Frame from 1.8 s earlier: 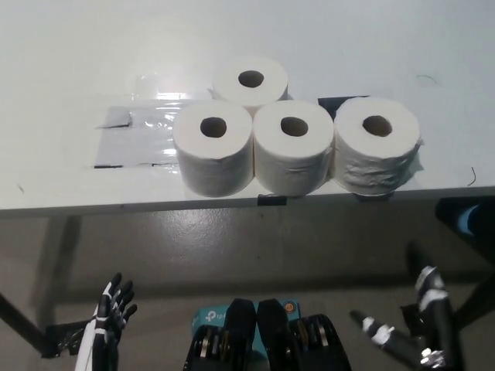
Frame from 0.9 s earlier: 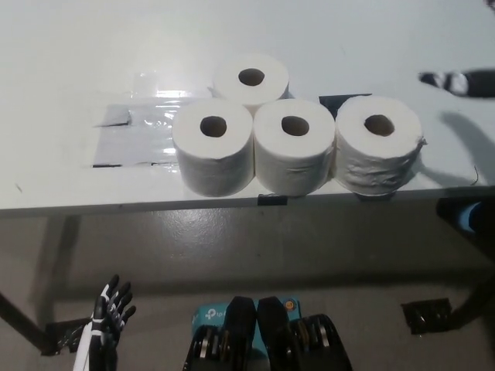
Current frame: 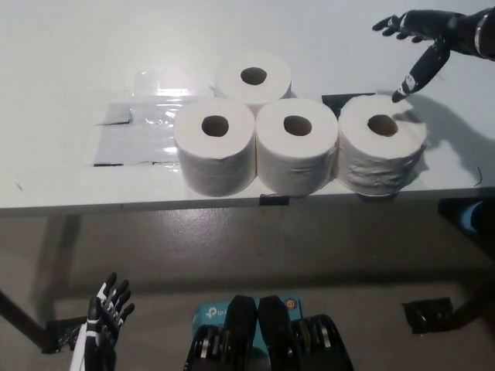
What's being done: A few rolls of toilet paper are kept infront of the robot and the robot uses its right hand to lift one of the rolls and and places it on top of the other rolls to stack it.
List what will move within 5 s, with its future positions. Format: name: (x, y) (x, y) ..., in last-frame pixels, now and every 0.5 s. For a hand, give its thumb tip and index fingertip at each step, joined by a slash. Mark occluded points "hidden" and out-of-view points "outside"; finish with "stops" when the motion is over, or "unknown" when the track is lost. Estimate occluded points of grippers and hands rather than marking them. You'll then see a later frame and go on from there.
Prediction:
wrinkled white toilet paper roll: (379, 145) (379, 145) (379, 145) (379, 145) (379, 145) (380, 146) (380, 142) (378, 127) (384, 114) (395, 61) (369, 19)
right robot hand: (394, 100)/(374, 29) (394, 114)/(371, 48) (395, 123)/(369, 64) (393, 125)/(365, 70) (383, 129)/(355, 75) (379, 136)/(355, 89) (378, 133)/(359, 96) (377, 119)/(367, 84) (385, 106)/(383, 70) (404, 56)/(411, 14) (382, 12)/(393, 0)

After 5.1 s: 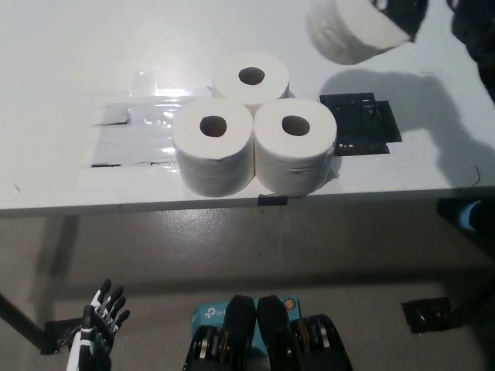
wrinkled white toilet paper roll: (362, 12) (295, 48) (289, 62) (282, 77) (278, 96) stops
left robot hand: (88, 306)/(108, 281) (88, 306)/(108, 280) (88, 306)/(108, 279) (88, 306)/(108, 279) (90, 304)/(109, 277) (91, 301)/(111, 273) (92, 299)/(112, 271) (94, 295)/(113, 267) (98, 274)/(116, 247) (98, 262)/(117, 236) (97, 283)/(115, 258)
right robot hand: (375, 4)/(387, 0) (299, 39)/(308, 0) (290, 56)/(283, 6) (280, 68)/(268, 13) (271, 71)/(250, 7) (271, 63)/(251, 2) outside outside outside (449, 280)/(472, 215) (340, 340)/(377, 258)

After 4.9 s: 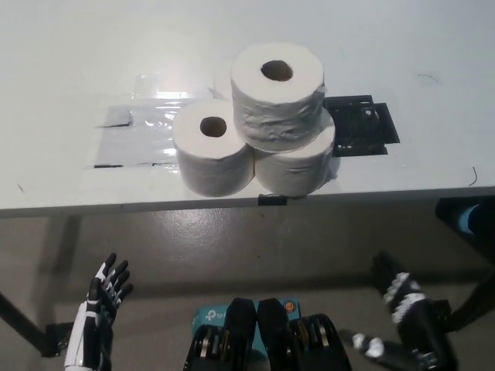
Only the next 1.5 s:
left robot hand: (96, 279)/(114, 254) (101, 298)/(120, 272) (104, 312)/(125, 286) (105, 318)/(126, 292)
right robot hand: (341, 335)/(381, 254) (334, 361)/(361, 278) (328, 369)/(359, 289) (326, 365)/(361, 289)

